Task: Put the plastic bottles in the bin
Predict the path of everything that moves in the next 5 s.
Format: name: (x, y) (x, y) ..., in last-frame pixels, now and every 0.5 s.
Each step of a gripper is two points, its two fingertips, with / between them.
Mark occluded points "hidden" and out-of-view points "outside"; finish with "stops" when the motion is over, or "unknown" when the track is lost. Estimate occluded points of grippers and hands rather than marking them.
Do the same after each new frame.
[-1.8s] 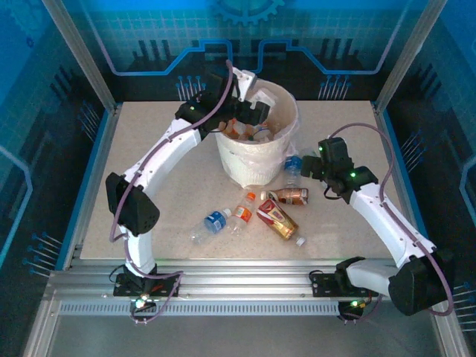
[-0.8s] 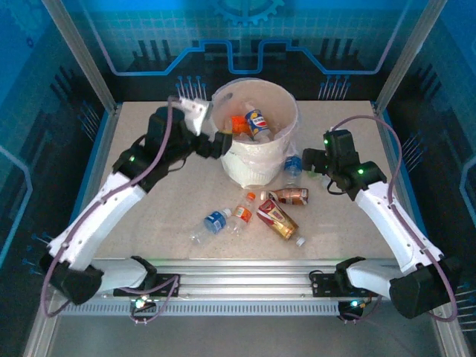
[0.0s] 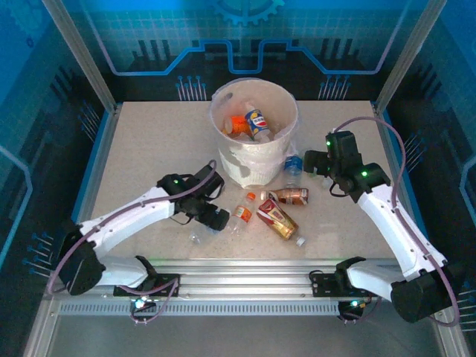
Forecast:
water bottle with blue label: (210, 226) (210, 226) (208, 221) (208, 214) (206, 205) (186, 179) (171, 147) (205, 112) (242, 97) (255, 98) (257, 103)
robot's left gripper: (196, 209)/(220, 221) (191, 221)/(216, 231) (186, 223)/(211, 230) (189, 222)/(209, 225) (189, 218)/(209, 221) (167, 198)/(189, 197) (153, 163)/(177, 162) (189, 119)/(212, 121) (229, 101)/(249, 111) (236, 101)/(253, 113) (230, 101)/(253, 117)

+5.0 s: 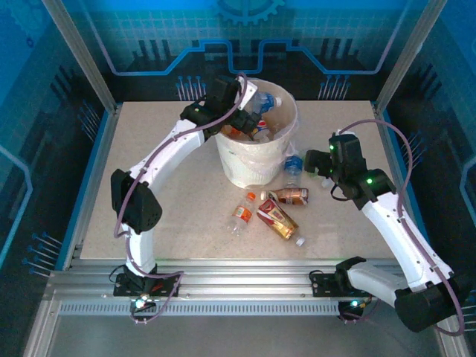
water bottle with blue label: (257, 103) (273, 112) stops
clear bottle with orange cap and label: (242, 214) (242, 214) (242, 214) (242, 214) (242, 214) (241, 214) (238, 210) (234, 206) (221, 198) (202, 171) (198, 126)
robot's left gripper: (230, 101)/(253, 117) (229, 98)/(253, 114) (221, 109)/(249, 124) (215, 170)/(240, 181) (222, 202)/(244, 210) (224, 211)/(245, 218) (222, 214)/(243, 220) (223, 212)/(240, 216) (216, 208)/(229, 210) (188, 180)/(202, 180) (186, 136)/(202, 138)
robot's right gripper: (313, 157)/(343, 162) (315, 157)/(345, 162) (316, 157)/(346, 162) (320, 160)/(350, 167) stops

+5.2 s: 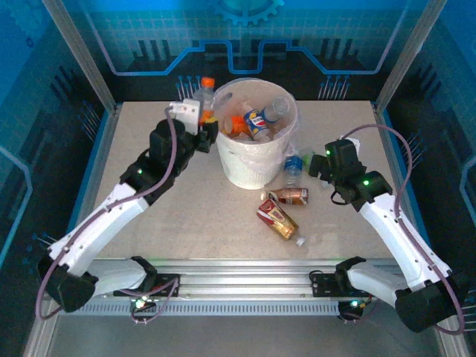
clear bottle with orange cap and label: (204, 109) (218, 107) (233, 105) (233, 112) (231, 117) stops
bottle with red and gold label: (280, 222) (280, 222) (280, 222) (280, 222) (280, 222) (280, 222) (280, 222) (280, 222) (276, 225) (270, 224) (252, 207)
robot's left gripper: (195, 116)/(212, 119) (221, 89)/(236, 95) (227, 99)/(243, 107) (225, 100)/(245, 110) (217, 97)/(243, 109) (196, 123)/(223, 129) (177, 142)/(205, 143) (168, 144)/(197, 142) (165, 147)/(194, 144) (162, 150)/(191, 147) (161, 151)/(190, 147)
robot's right gripper: (320, 163)/(350, 170) (321, 163)/(351, 170) (321, 163)/(351, 171) (320, 164)/(350, 171) (306, 174)/(337, 176) (284, 198)/(312, 190) (269, 220)/(293, 206) (268, 226)/(288, 211) (267, 232)/(283, 218) (262, 230)/(273, 217) (242, 215)/(253, 202)

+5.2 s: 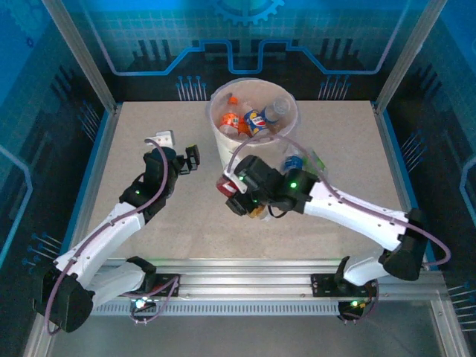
bottle with red and gold label: (244, 198) (256, 137) (258, 108) (254, 100) (255, 108) (257, 114) stops
robot's right gripper: (233, 201)/(245, 187) (235, 145)/(249, 132) (243, 94)/(260, 84) (243, 102)/(258, 93) (247, 112)/(262, 103) (243, 107)/(266, 94) (248, 103)/(276, 87) (309, 123)/(341, 120) (317, 156)/(343, 158) (311, 163)/(335, 165) (309, 162)/(331, 162)

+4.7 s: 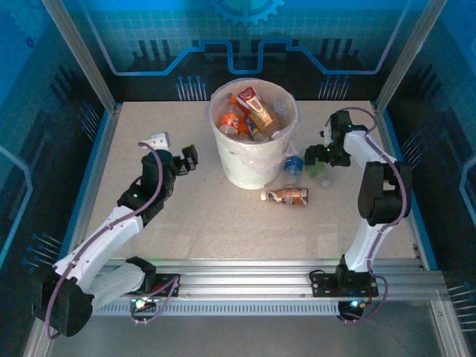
clear bottle with green label: (316, 167) (317, 166) (319, 165) (325, 156) (326, 139) (293, 107) (267, 94) (253, 109) (243, 122) (247, 127) (251, 132)
robot's right gripper: (310, 163)/(333, 164) (309, 163)/(330, 164) (309, 164)/(328, 165) (316, 165)/(328, 166) (325, 139)/(338, 139) (295, 100)/(310, 96) (244, 100)/(256, 93) (234, 119)/(246, 111) (228, 125)/(247, 111) (224, 126)/(240, 114) (235, 121)/(255, 107)

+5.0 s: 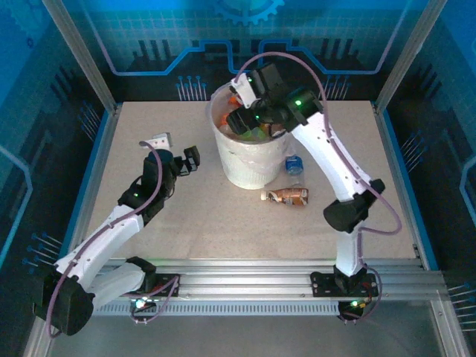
water bottle with blue label: (295, 169) (295, 169) (295, 169) (295, 169) (295, 169) (295, 169) (295, 169) (295, 169) (298, 168) (307, 166) (314, 159)
robot's right gripper: (233, 122)/(252, 108) (251, 120)/(275, 108) (238, 113)/(261, 101) (245, 118)/(268, 107) (248, 119)/(275, 106) (300, 146)/(331, 142) (303, 168)/(329, 172) (295, 169)/(316, 173) (291, 168)/(311, 172) (298, 170)/(313, 173) (303, 168)/(316, 170)

